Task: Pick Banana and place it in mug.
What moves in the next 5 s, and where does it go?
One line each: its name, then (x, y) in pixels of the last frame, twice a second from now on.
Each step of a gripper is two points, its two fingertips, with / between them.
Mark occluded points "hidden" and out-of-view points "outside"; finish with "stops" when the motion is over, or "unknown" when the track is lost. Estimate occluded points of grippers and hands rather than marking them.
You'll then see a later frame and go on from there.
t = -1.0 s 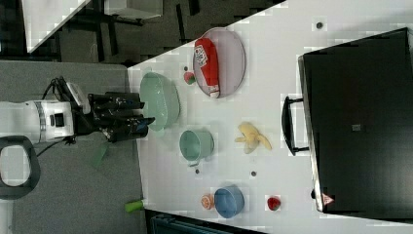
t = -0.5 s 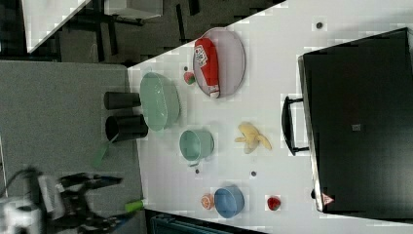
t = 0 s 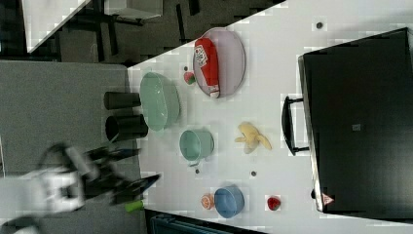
yellow peeled plush banana: (252, 137) (252, 137) (251, 134) (250, 132) (249, 129) (209, 130) (175, 139) (151, 157) (155, 159) (174, 151) (192, 144)
black robot gripper: (141, 151)/(161, 175) (199, 141)/(218, 156) (216, 139)/(231, 150) (233, 136)/(244, 143) (249, 134)/(257, 136) (210, 138)/(219, 140) (177, 148)/(185, 149) (151, 166)/(160, 167) (151, 166)/(161, 170) (166, 156)/(177, 163) (179, 146)/(191, 157)

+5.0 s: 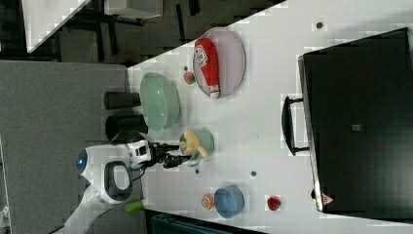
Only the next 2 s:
black robot gripper: (180, 147)/(192, 157) (169, 144)/(182, 157) (159, 137)/(173, 158) (150, 129)/(165, 160) (143, 123)/(159, 162)

